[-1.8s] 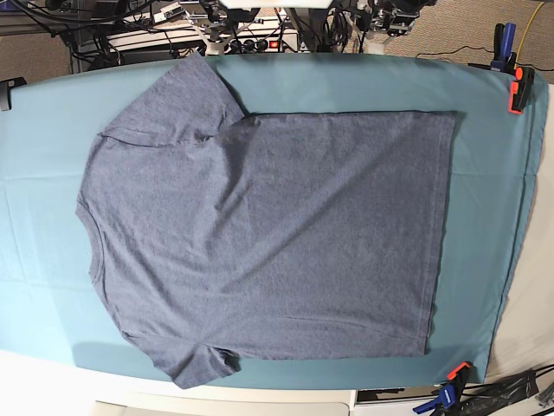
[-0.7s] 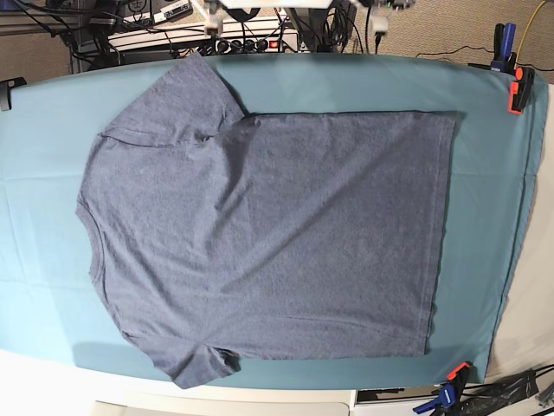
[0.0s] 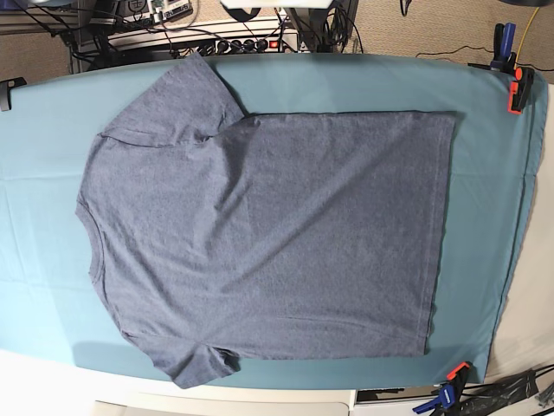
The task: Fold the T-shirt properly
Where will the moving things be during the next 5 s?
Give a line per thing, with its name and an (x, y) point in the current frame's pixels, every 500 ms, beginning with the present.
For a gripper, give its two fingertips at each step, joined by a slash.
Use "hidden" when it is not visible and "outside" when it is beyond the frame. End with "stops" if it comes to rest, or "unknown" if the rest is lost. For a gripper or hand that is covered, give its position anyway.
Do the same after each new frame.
robot's left gripper: outside outside (386, 32)/(385, 31) (383, 108)/(382, 106) (376, 127)/(376, 125) (387, 117)/(387, 116) (386, 113)/(385, 107) (409, 102)/(408, 96) (413, 99)/(413, 93) (415, 112)/(413, 94) (413, 112)/(409, 95)
robot's right gripper: outside (91, 45)/(91, 45) (54, 69)/(53, 69) (58, 99)/(58, 99) (63, 128)/(62, 129) (51, 151)/(51, 151) (87, 162)/(87, 163) (97, 149)/(96, 149) (122, 92)/(120, 98) (122, 91)/(119, 107) (122, 97)/(119, 114)

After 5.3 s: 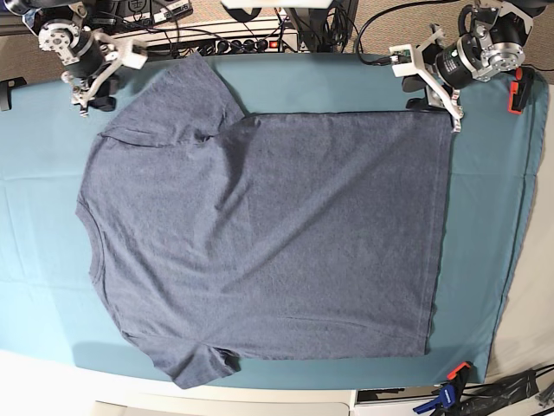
robot's left gripper: (413, 112)/(410, 95) (414, 112)/(410, 95) (416, 115)/(412, 97) (416, 115)/(412, 97) (418, 115)/(414, 97) (419, 118)/(414, 100) (444, 130)/(438, 113) (444, 137)/(438, 121) (440, 130)/(439, 128) (442, 135)/(441, 134) (441, 128)/(440, 126)
robot's right gripper: (103, 93)/(101, 110) (97, 116)/(93, 133) (102, 112)/(100, 128) (115, 110)/(115, 125) (137, 96)/(137, 112) (145, 93)/(145, 94) (147, 93)/(147, 94) (147, 93)/(147, 94) (147, 97)/(147, 98) (143, 110)/(143, 110) (139, 104)/(138, 105)

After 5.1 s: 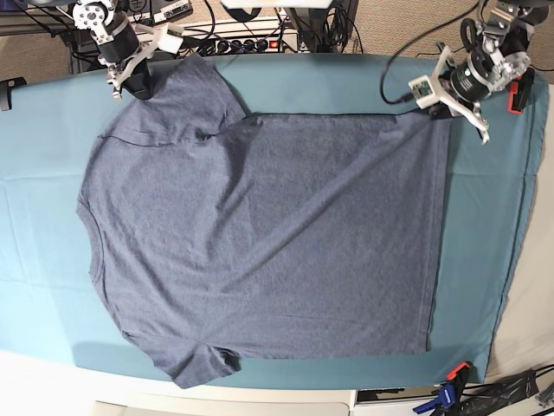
blue-grey T-shirt: (261, 227) (264, 218) (270, 202) (273, 193) (272, 181) (271, 180) (270, 179) (269, 178) (269, 190) (268, 205) (268, 211)
robot's left gripper: (437, 122)/(436, 120) (441, 109)/(441, 107) (462, 101)/(461, 99) (460, 86)/(459, 84) (461, 67)/(460, 65) (458, 57)/(457, 55) (462, 58)/(461, 56) (463, 77)/(462, 75) (462, 121)/(460, 119) (463, 150)/(462, 149) (463, 160)/(461, 159)
robot's right gripper: (138, 99)/(137, 100) (141, 67)/(141, 68) (138, 53)/(138, 53) (132, 47)/(132, 47) (116, 38)/(116, 38) (117, 31)/(117, 31) (117, 35)/(116, 36) (121, 77)/(121, 78) (133, 136)/(133, 136) (147, 164)/(146, 165) (144, 167)/(143, 168)

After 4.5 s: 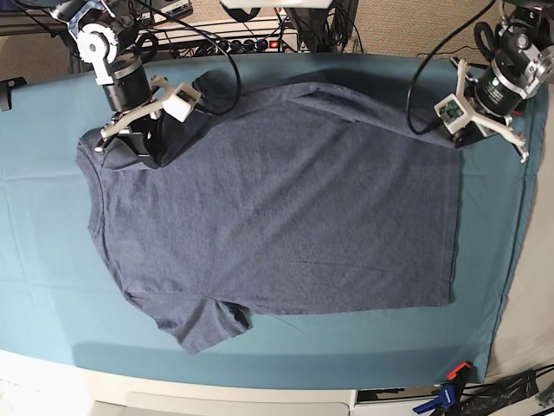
blue-grey T-shirt: (268, 205) (268, 211) (268, 216) (269, 219) stops
robot's left gripper: (463, 150)/(462, 149) (463, 160)/(461, 159) (462, 160)/(461, 159) (470, 171)/(468, 170) (467, 173)/(466, 172) (457, 173)/(456, 172) (462, 185)/(460, 183) (463, 186)/(461, 184) (464, 188)/(460, 183) (468, 193)/(456, 177) (468, 193)/(456, 177)
robot's right gripper: (147, 164)/(146, 165) (144, 167)/(143, 168) (136, 196)/(135, 197) (129, 203)/(129, 204) (122, 209)/(121, 209) (124, 210)/(123, 211) (123, 210)/(122, 210) (120, 210)/(120, 211) (123, 208)/(117, 214) (117, 216)/(102, 225) (118, 214)/(103, 224)

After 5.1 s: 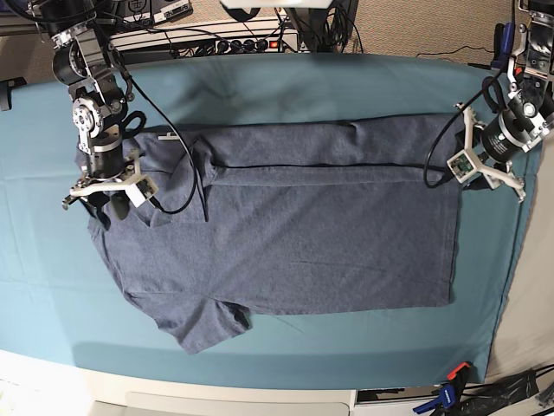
robot's left gripper: (470, 191)/(458, 175) (452, 171)/(443, 152) (446, 113)/(437, 95) (442, 118)/(433, 99) (441, 126)/(432, 108) (441, 126)/(432, 107) (441, 126)/(432, 107) (442, 127)/(433, 108) (453, 133)/(444, 111) (442, 130)/(436, 110) (456, 151)/(448, 132)
robot's right gripper: (112, 214)/(98, 224) (114, 175)/(102, 189) (113, 119)/(107, 135) (84, 118)/(77, 133) (81, 131)/(73, 146) (85, 125)/(77, 140) (83, 130)/(76, 145) (82, 141)/(82, 143) stops

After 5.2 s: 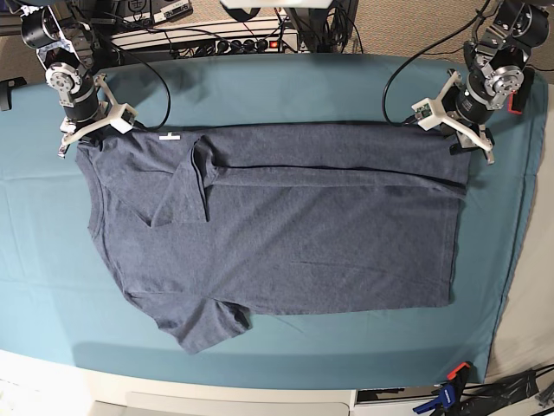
blue-grey T-shirt: (269, 223) (269, 223) (271, 223) (269, 218) (265, 207) (266, 195) (268, 187) (267, 180) stops
robot's left gripper: (455, 150)/(448, 133) (450, 137)/(450, 136) (456, 135)/(455, 133) (448, 115)/(447, 114) (448, 108)/(447, 106) (447, 87)/(446, 85) (452, 77)/(451, 75) (456, 83)/(455, 81) (455, 82)/(454, 81) (459, 87)/(453, 76) (465, 90)/(456, 71)
robot's right gripper: (85, 142)/(85, 144) (86, 145)/(85, 147) (84, 138)/(83, 140) (83, 117)/(82, 119) (71, 114)/(70, 115) (70, 100)/(70, 102) (78, 82)/(78, 84) (58, 86)/(57, 87) (56, 88)/(55, 89) (57, 79)/(52, 92) (53, 80)/(49, 93)

